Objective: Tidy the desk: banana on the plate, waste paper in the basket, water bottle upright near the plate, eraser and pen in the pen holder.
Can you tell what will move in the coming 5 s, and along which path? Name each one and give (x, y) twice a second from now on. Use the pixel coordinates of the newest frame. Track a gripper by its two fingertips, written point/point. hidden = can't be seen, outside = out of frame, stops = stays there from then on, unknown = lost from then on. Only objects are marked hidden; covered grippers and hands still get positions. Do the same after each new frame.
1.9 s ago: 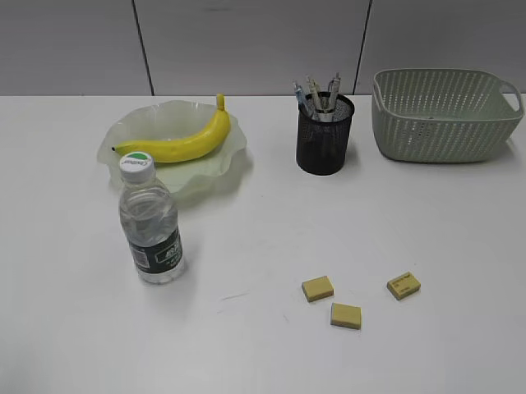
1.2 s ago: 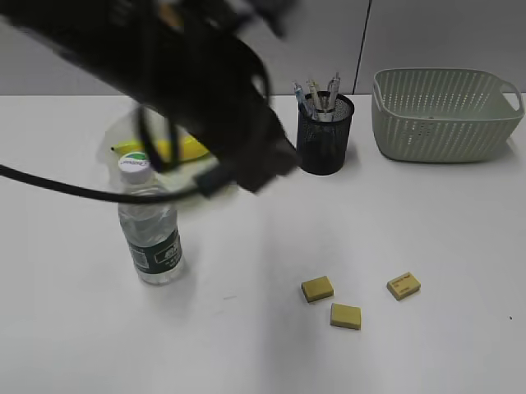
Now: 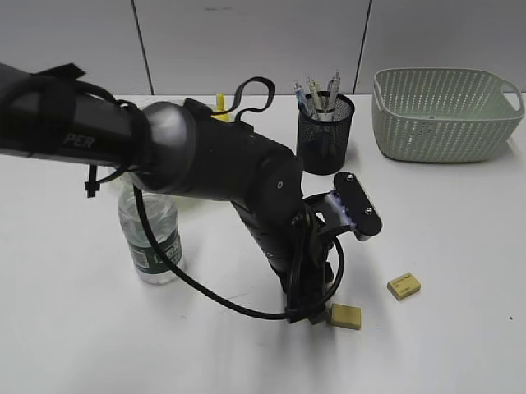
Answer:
yellow eraser: (319, 288) (336, 167) (348, 76) hidden hidden hidden hidden hidden hidden hidden hidden
robot's left gripper: (313, 279)/(318, 293) (348, 19)/(361, 26) (331, 77)/(350, 88) (321, 46)/(337, 54) (109, 122)/(123, 132) outside outside stops
robot's right gripper: outside outside outside outside outside outside outside (420, 264)/(466, 254) (385, 293)/(419, 282) (353, 128)/(375, 121) (317, 92)/(337, 84)

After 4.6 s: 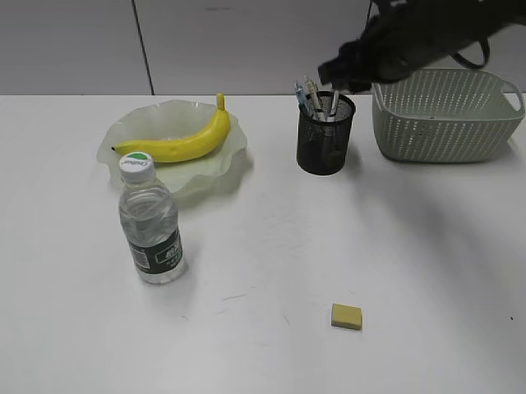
yellow eraser: (346, 316) (346, 316) (346, 316) (346, 316) (346, 316) (346, 316) (346, 316) (344, 252) (342, 167) (339, 83) hidden
robot's left gripper: outside outside outside outside (53, 117)/(68, 127) (323, 267)/(324, 298) (339, 295)/(343, 336) (342, 313)/(344, 333) (378, 157)/(390, 166) (329, 51)/(342, 53) (323, 73)/(352, 78)
robot's right gripper: (339, 83)/(361, 77) (314, 93)/(342, 83) (383, 67)/(424, 53) outside outside stops

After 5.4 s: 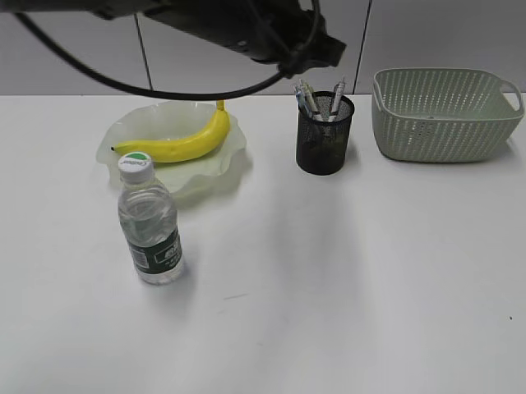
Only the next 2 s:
robot's left gripper: (314, 50)/(332, 56) (39, 139)/(55, 156) outside stops

